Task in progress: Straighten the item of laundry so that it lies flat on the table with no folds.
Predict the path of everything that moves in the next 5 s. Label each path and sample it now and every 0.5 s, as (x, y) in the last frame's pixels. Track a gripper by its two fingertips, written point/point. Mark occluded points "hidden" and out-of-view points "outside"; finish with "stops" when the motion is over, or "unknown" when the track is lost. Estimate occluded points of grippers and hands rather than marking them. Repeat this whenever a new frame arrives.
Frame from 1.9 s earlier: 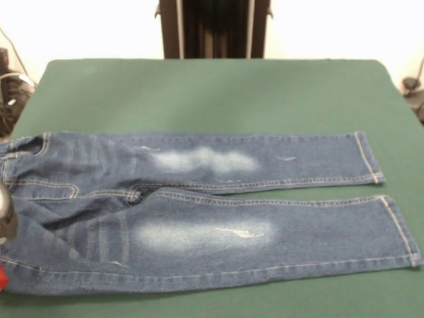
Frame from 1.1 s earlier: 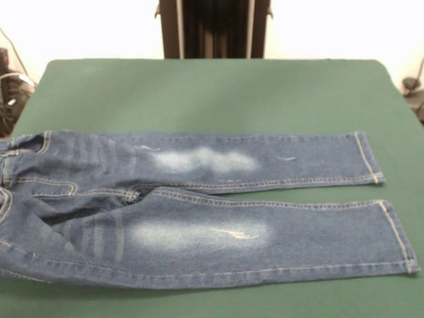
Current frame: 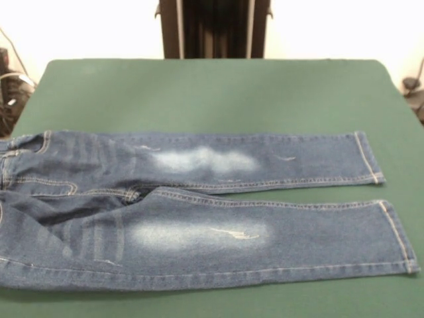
gripper: outside outside outside outside outside (4, 243)/(4, 243) (53, 223)/(53, 223) (78, 221)/(78, 221) (50, 245)/(50, 245) (35, 238)/(35, 238) (24, 244)/(24, 244)

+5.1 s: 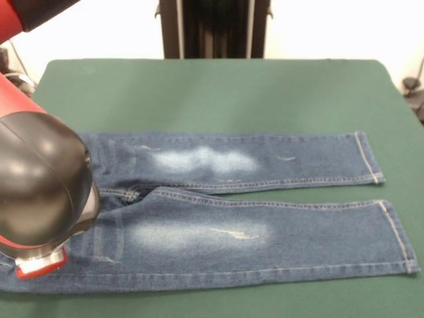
blue denim jeans: (189, 213) (189, 213) (187, 214) (176, 218) (170, 221) stops
gripper: (26, 250)/(26, 250) (24, 256)/(24, 256) (14, 260)/(14, 260) outside outside outside outside outside outside (34, 261)/(34, 261) (103, 269)/(103, 269)

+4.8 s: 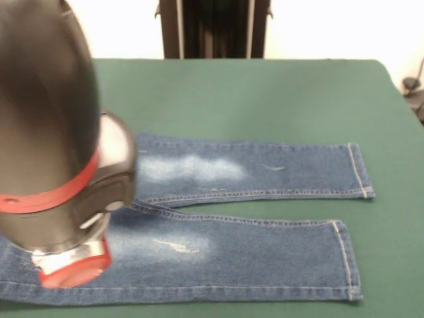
gripper: (66, 268)/(66, 268) (158, 266)/(158, 266) (262, 254)/(262, 254) (291, 286)/(291, 286) outside outside (244, 295)/(244, 295) (287, 285)/(287, 285) (313, 263)/(313, 263) (290, 246)/(290, 246) (249, 259)/(249, 259)

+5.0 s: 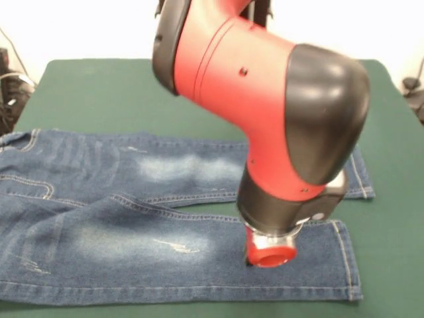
gripper: (249, 259)/(249, 259) (249, 278)/(249, 278) (255, 298)/(255, 298) (273, 305)/(273, 305) (303, 303)/(303, 303) (338, 290)/(338, 290) (353, 284)/(353, 284) (335, 252)/(335, 252) (291, 225)/(291, 225) (240, 229)/(240, 229) (216, 241)/(216, 241)

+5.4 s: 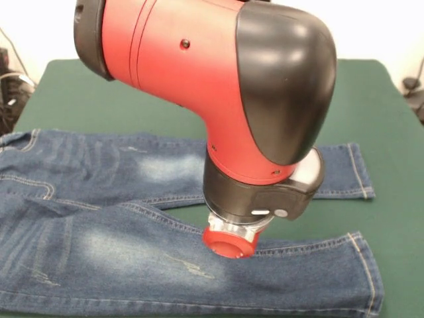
gripper: (222, 248)/(222, 248) (231, 256)/(231, 256) (233, 258)/(233, 258) (247, 288)/(247, 288) (247, 292)/(247, 292) (272, 303)/(272, 303) (338, 313)/(338, 313) (379, 306)/(379, 306) (374, 290)/(374, 290) (332, 246)/(332, 246) (231, 199)/(231, 199)

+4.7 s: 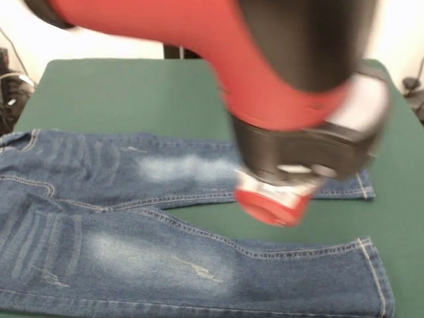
gripper: (300, 222)/(300, 222) (185, 199)/(185, 199) (161, 211)/(161, 211) (166, 239)/(166, 239) (166, 248)/(166, 248) (168, 247)/(168, 247) (179, 249)/(179, 249) (221, 288)/(221, 288) (274, 296)/(274, 296) (290, 302)/(290, 302) (296, 316)/(296, 316)

